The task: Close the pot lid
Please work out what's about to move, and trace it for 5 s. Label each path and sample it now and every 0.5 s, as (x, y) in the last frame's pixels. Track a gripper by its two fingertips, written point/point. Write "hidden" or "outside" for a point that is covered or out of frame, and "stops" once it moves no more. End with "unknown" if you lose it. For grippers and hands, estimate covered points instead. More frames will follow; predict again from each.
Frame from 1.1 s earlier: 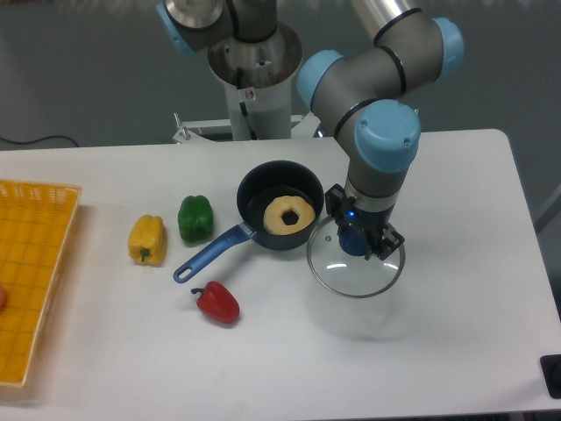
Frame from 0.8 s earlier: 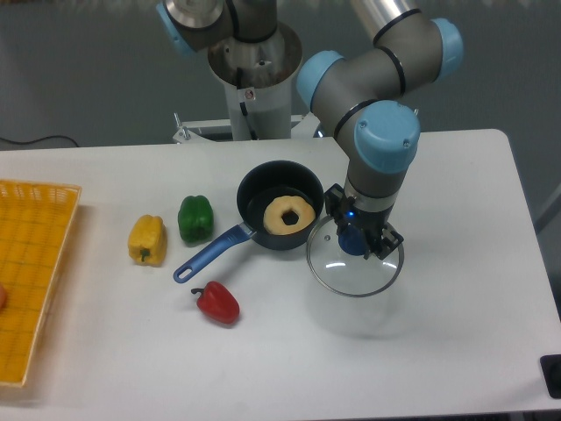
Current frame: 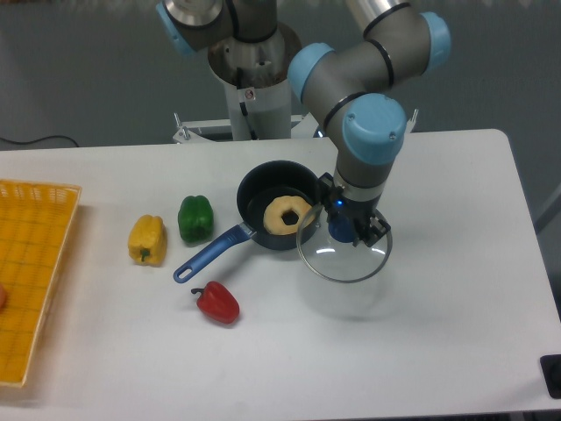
glass lid with blue knob: (344, 242) (322, 231) (307, 218) (295, 210) (288, 204) (283, 199) stops
gripper: (357, 241)/(338, 224) (331, 229)/(314, 212) (315, 218)/(299, 200) (302, 209)/(288, 191) (294, 203)/(281, 184) (287, 200)/(275, 181) stops

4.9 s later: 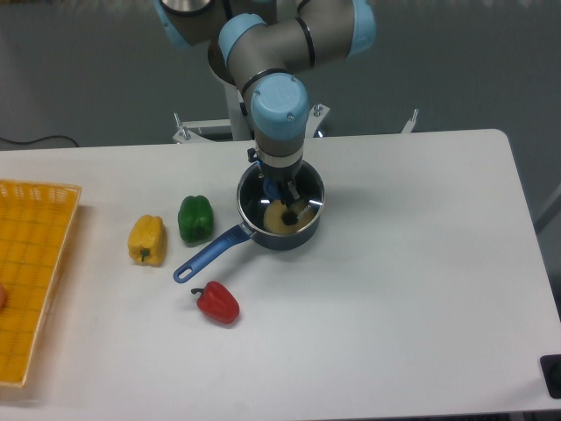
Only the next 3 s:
gripper: (285, 198)/(274, 178) (286, 200)/(274, 177) (288, 202)/(273, 176) (291, 203)/(276, 175) (293, 204)/(271, 165) (331, 207)/(304, 169) (459, 193)/(429, 155)

